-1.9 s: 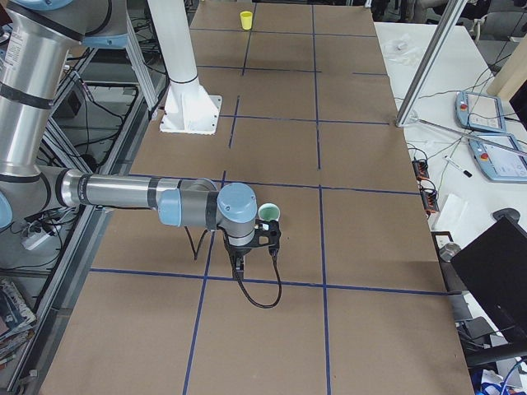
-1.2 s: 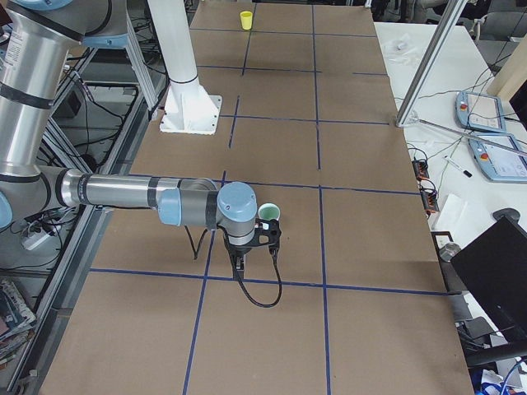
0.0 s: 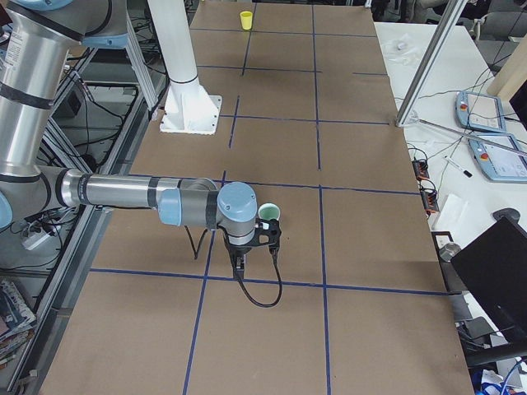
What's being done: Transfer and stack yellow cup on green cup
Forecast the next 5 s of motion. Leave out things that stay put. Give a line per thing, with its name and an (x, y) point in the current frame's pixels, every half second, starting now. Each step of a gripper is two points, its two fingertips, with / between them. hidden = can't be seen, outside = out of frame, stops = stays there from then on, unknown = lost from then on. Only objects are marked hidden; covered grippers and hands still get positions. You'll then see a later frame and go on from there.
robot's left gripper: outside/(291, 4) (285, 3)/(287, 13) (278, 10)/(283, 20) (270, 13)/(279, 22) (260, 12)/(272, 19) (249, 14)/(262, 16) (239, 18)/(253, 18) (235, 20)/(249, 20) stops

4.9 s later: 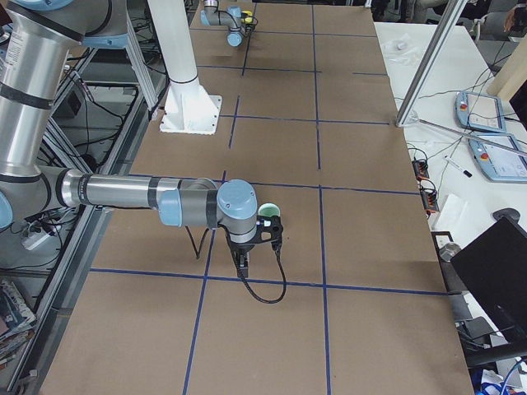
yellow cup: (246, 21) (251, 17) (256, 14) (261, 10) hidden hidden hidden hidden hidden (340, 44) (337, 50)
robot's left gripper: (237, 21)/(250, 23) (238, 20)/(250, 22) (241, 17)/(252, 19) (251, 9)/(262, 11) outside outside outside outside (356, 5)/(357, 11) (350, 34)/(350, 40) (339, 50)/(340, 58)
robot's right gripper: (244, 243)/(244, 272) (244, 243)/(244, 271) (244, 243)/(244, 271) (244, 243)/(244, 271) (243, 244)/(243, 272) (245, 242)/(245, 270) (251, 235)/(254, 263) (259, 225)/(263, 253) (277, 205)/(283, 231) (297, 170)/(303, 194) (313, 122)/(316, 144)

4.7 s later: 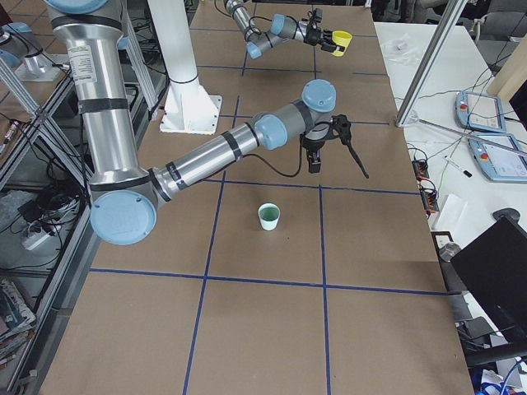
yellow cup: (340, 44) (334, 55) (328, 67) (321, 79) (321, 79) (321, 79) (320, 79) (321, 79) (321, 78) (326, 66) (331, 56)
robot's left gripper: (344, 42)/(344, 49) (336, 59)/(337, 67) (328, 73)/(329, 82) (325, 76)/(326, 85) (325, 76)/(326, 85) (325, 76)/(326, 85) (325, 76)/(326, 85) (325, 76)/(326, 84) (325, 75)/(326, 85) (323, 74)/(324, 86) (322, 75)/(322, 88)
robot's right gripper: (306, 148)/(311, 172) (316, 103)/(317, 124) (329, 72)/(328, 89) (336, 56)/(335, 71) (332, 64)/(333, 78) (327, 71)/(329, 83) (319, 75)/(322, 85) (318, 79)/(320, 85) (319, 80)/(319, 81) (323, 74)/(323, 74) (335, 50)/(335, 51)

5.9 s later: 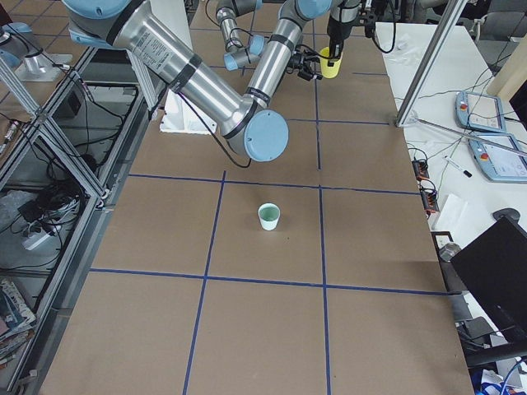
yellow cup: (330, 63) (310, 99) (289, 136) (281, 160) (277, 178) (275, 192) (273, 204) (271, 207) (270, 211) stops
robot's left gripper: (324, 63)/(322, 78) (331, 61)/(328, 74) (332, 64)/(328, 75) (321, 52)/(318, 63) (310, 45)/(309, 55) (309, 44)/(308, 53) (309, 43)/(308, 52) (309, 43)/(308, 52) (308, 43)/(307, 52) (308, 43)/(307, 52) (309, 34)/(304, 43)
robot's right gripper: (330, 66)/(330, 67) (306, 108)/(306, 109) (291, 139)/(291, 140) (282, 164)/(282, 165) (281, 187)/(281, 188) (281, 201)/(281, 202) (276, 208)/(276, 209) (271, 211)/(271, 212) (268, 207)/(270, 215) (268, 203)/(274, 225) (256, 228)/(259, 254)

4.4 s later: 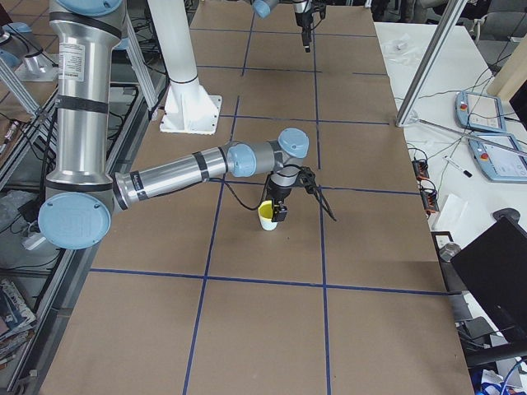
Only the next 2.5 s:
robot's left gripper: (308, 43)/(307, 52) (308, 38)/(304, 48) (306, 13)/(301, 20) outside/(287, 2) outside outside
robot's right gripper: (268, 203)/(273, 221) (259, 222)/(264, 247) (249, 237)/(250, 265) stops

